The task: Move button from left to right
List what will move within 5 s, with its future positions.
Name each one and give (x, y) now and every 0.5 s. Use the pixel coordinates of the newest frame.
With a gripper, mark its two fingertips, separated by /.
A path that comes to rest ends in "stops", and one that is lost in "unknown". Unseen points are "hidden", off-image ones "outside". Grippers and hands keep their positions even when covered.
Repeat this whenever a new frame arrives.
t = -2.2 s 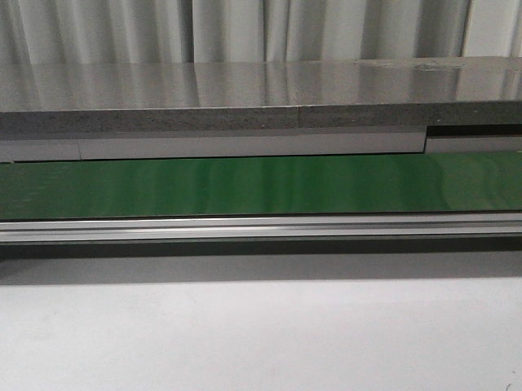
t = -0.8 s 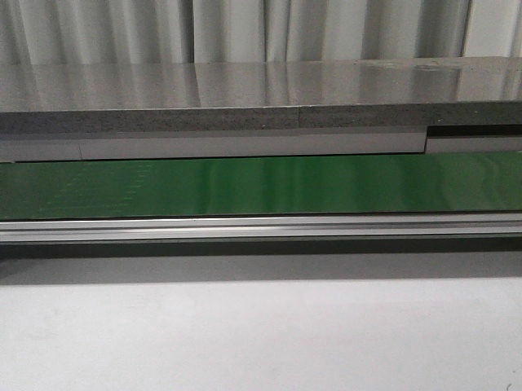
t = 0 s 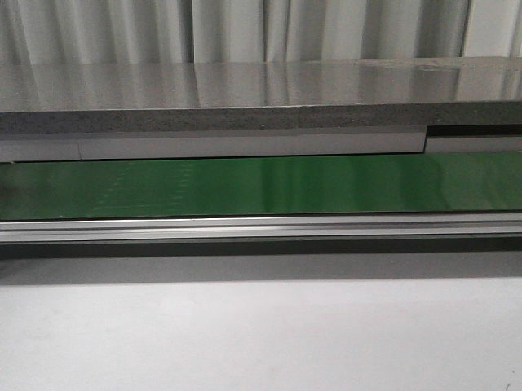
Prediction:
black push button with yellow cap: hidden (1, 173) (11, 177) (31, 179) (65, 178) (97, 178) (131, 178) (169, 177) (206, 176) (239, 175) (272, 175)

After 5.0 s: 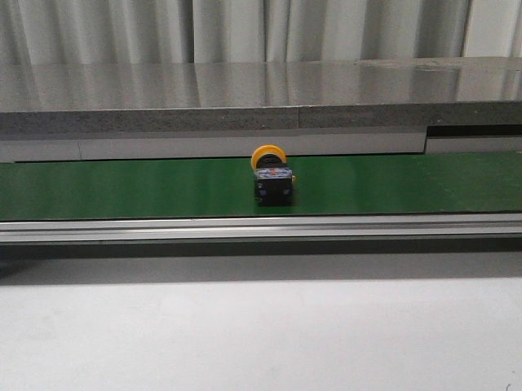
black push button with yellow cap: (272, 175) (310, 174) (345, 173) (374, 173) (403, 173) (458, 128) (514, 59) hidden hidden hidden hidden
robot's right gripper: outside outside (518, 76)/outside (403, 118)/(467, 125) (389, 179)/(445, 177) (400, 155)/(436, 155) outside outside outside outside outside

